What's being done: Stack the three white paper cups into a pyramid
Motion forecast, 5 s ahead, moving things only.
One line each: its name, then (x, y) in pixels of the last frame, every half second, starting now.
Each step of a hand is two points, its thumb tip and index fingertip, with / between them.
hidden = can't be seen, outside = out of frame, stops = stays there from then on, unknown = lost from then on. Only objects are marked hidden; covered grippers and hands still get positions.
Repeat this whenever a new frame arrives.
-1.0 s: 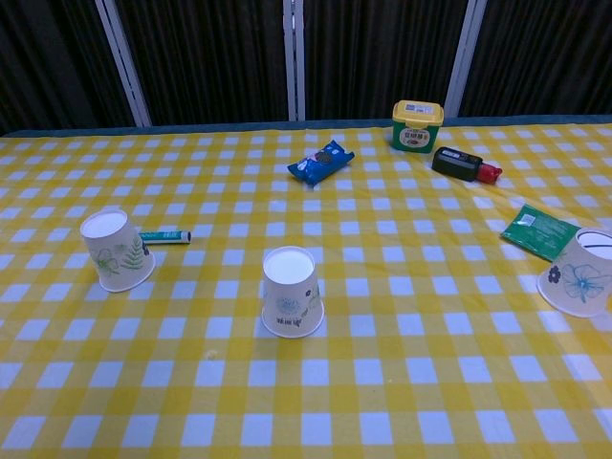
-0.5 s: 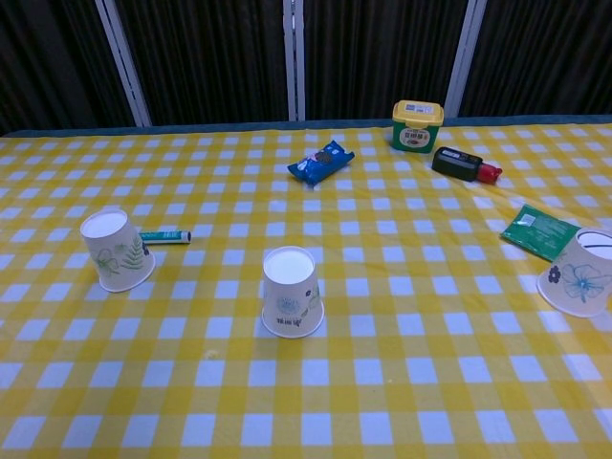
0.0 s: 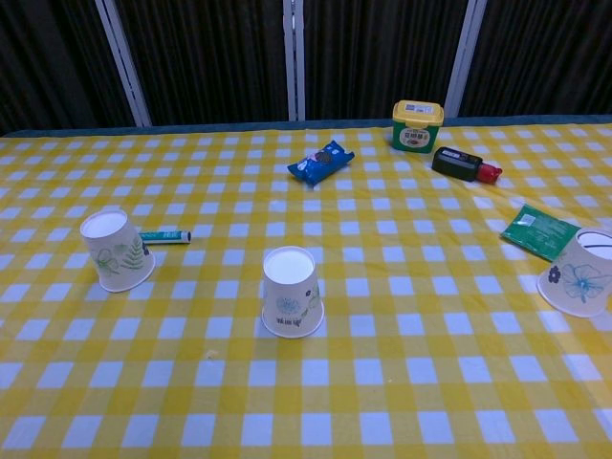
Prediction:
white paper cup with green leaf print: (118, 251) (118, 251) (117, 250) (141, 253) (205, 261) (246, 286) (249, 301) stops
white paper cup with small blue flower and text: (292, 292) (292, 292) (292, 292) (293, 292) (298, 294) (312, 297) (316, 297) stops
left robot hand: outside (24, 219)/(65, 159) (80, 248)/(125, 196) (115, 244)/(147, 213) (178, 252)/(213, 219) (220, 277)/(254, 242) (210, 289)/(250, 238) (122, 253)/(181, 152) (0, 196)/(48, 105) outside outside

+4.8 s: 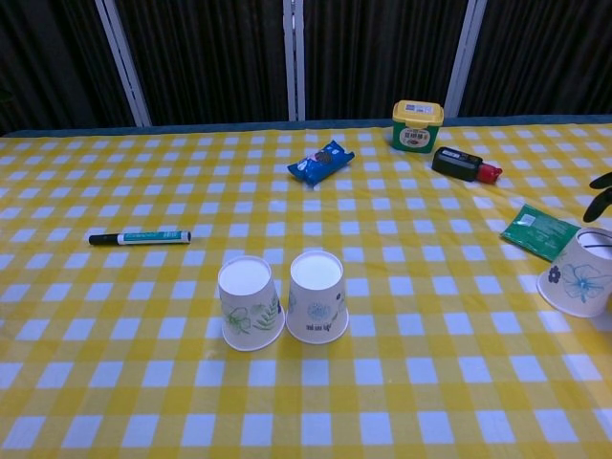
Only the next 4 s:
white paper cup with large blue flower and black line: (581, 273) (579, 275) (510, 218) (391, 202) (327, 221) (276, 239) (279, 251) (269, 244) (269, 244)
right robot hand: (610, 273)/(586, 220) (610, 273)/(579, 234) (540, 216)/(512, 173) (420, 199)/(393, 151) (353, 219)/(329, 169) (299, 238)/(277, 186) (297, 256)/(278, 200) (321, 241)/(289, 165) (490, 179)/(449, 82)

